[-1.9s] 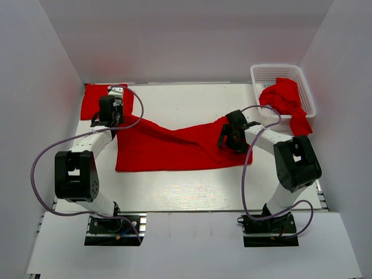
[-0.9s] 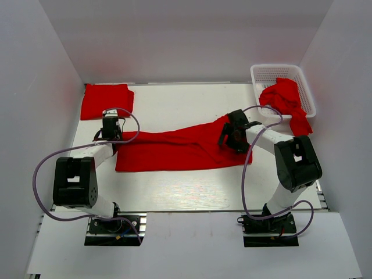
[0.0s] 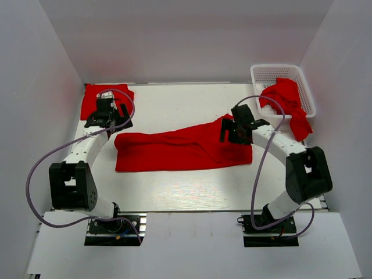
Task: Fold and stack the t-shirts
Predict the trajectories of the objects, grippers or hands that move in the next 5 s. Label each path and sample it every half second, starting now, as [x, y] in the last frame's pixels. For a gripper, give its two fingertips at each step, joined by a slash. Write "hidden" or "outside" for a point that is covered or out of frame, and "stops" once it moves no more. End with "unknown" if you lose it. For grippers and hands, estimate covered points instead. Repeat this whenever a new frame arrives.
red t-shirt: [187, 149] [187, 147] [187, 147] [188, 149] [189, 149] [189, 148] [189, 144] [199, 129] [202, 124] stops
robot's left gripper: [111, 129]/[129, 123] [134, 138]/[149, 134] [148, 161]/[163, 156] [161, 190]/[179, 188] [164, 146]/[184, 147] [172, 131]/[190, 136] [171, 135]/[188, 141] [165, 146]/[183, 149] [145, 168]/[165, 168] [131, 174]/[150, 167] [123, 178]/[141, 169]
robot's right gripper: [221, 141]/[238, 143] [217, 143]/[233, 147] [210, 119]/[225, 123] [195, 103]/[208, 107] [203, 103]/[217, 104] [198, 133]/[214, 134] [197, 124]/[212, 126] [205, 103]/[219, 103] [203, 108]/[219, 102] [183, 154]/[198, 144] [179, 174]/[192, 162]

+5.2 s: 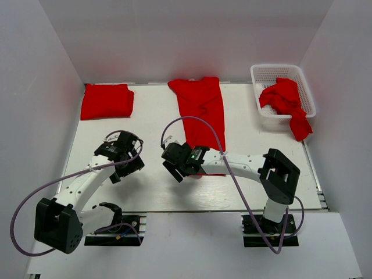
robot's left gripper: [120, 179]/[138, 169] [119, 178]/[136, 168] [120, 177]/[137, 167] [120, 176]/[138, 166] [122, 175]/[140, 165] [131, 171]/[149, 164] [135, 169]/[153, 164] [137, 168]/[154, 163] [138, 169]/[155, 164] [143, 168]/[160, 164] [170, 161]/[186, 161]
robot's right gripper: [179, 174]/[192, 162] [182, 172]/[190, 166] [184, 169]/[189, 166] [188, 168]/[188, 168] [196, 166]/[196, 166] [193, 166]/[193, 166] [188, 161]/[188, 161] [188, 158]/[188, 158] [204, 167]/[204, 167] [207, 166]/[207, 166] [207, 165]/[207, 165]

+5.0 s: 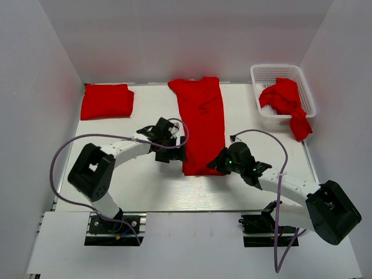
red t-shirt: [202, 124] [202, 124] [200, 128] [200, 130] [198, 132] [196, 133] [196, 134] stops
robot's left gripper: [170, 162]/[186, 161] [184, 167]/[186, 167] [180, 172]/[180, 172] [179, 172]/[179, 172] [175, 176]/[175, 176] [173, 178]/[173, 178] [172, 179]/[172, 179] [172, 179]/[172, 179] [170, 182]/[170, 182] [167, 185]/[167, 185] [154, 180]/[173, 178]
robot's right gripper: [207, 165]/[207, 165] [210, 166]/[210, 166] [214, 173]/[214, 173] [215, 178]/[215, 178] [204, 167]/[218, 168] [189, 146]/[202, 146] [183, 128]/[198, 127] [170, 134]/[181, 133] [175, 133]/[184, 135] stops

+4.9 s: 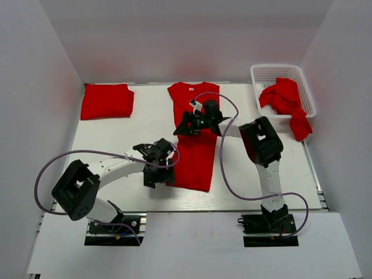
red t-shirt: [194, 135] [194, 135] [194, 135] [194, 135] [193, 135] [192, 138] [192, 138] [192, 130] [193, 125] [193, 121] [193, 120]
robot's left gripper: [155, 187]/[172, 185] [149, 170]/[169, 167] [151, 174]/[170, 174] [156, 179]/[170, 178] [164, 179]/[170, 179] [169, 185]/[169, 185] [171, 180]/[171, 180] [171, 157]/[171, 157] [175, 134]/[175, 134] [175, 122]/[175, 122] [176, 122]/[176, 122]
robot's right gripper: [174, 133]/[183, 134] [190, 128]/[204, 127] [207, 183]/[224, 185] [200, 189]/[216, 191] [204, 190]/[207, 190] [206, 191]/[206, 191] [209, 190]/[209, 190] [209, 162]/[209, 162] [212, 142]/[212, 142] [213, 130]/[213, 130] [213, 127]/[213, 127]

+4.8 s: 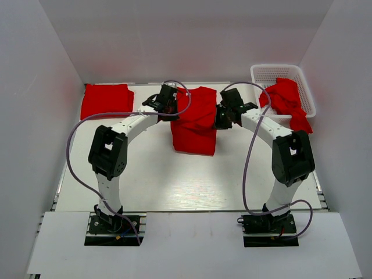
robot's left gripper: [175, 118]/[175, 118] [176, 121]/[176, 121] [165, 112]/[182, 111] [147, 137]/[166, 135] [138, 163]/[157, 159] [137, 165]/[156, 161] [143, 156]/[162, 154] [160, 146]/[176, 145] [167, 146]/[178, 146] [178, 146]/[178, 146] [173, 148]/[173, 148]
robot's right gripper: [213, 128]/[213, 128] [212, 125]/[212, 125] [204, 114]/[218, 116] [191, 135]/[204, 133] [175, 132]/[188, 130] [173, 116]/[186, 115] [187, 113]/[202, 113] [210, 144]/[226, 147] [209, 150]/[223, 153] [207, 149]/[213, 151] [213, 151]/[213, 151]

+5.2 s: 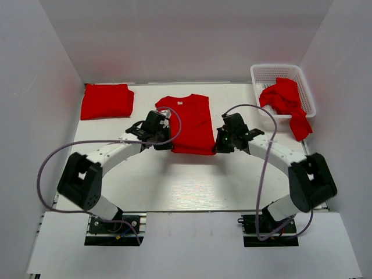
red t-shirt: [188, 124] [190, 138] [189, 135] [188, 134] [187, 129] [185, 124] stops
robot's left gripper: [172, 147]/[172, 147] [171, 160]/[171, 160] [171, 145]/[171, 145] [167, 131]/[167, 131] [166, 120]/[166, 120] [165, 112]/[165, 112] [151, 101]/[167, 97] [154, 109]/[167, 108] [160, 106]/[170, 106] [167, 107]/[169, 107] [169, 108]/[169, 108]
robot's right gripper: [214, 151]/[214, 151] [216, 161]/[216, 161] [215, 145]/[215, 145] [211, 128]/[211, 128] [209, 119]/[209, 119] [207, 111]/[207, 111] [203, 99]/[216, 101] [202, 102]/[216, 102] [201, 108]/[215, 109] [199, 107]/[209, 108] [201, 106]/[204, 106]

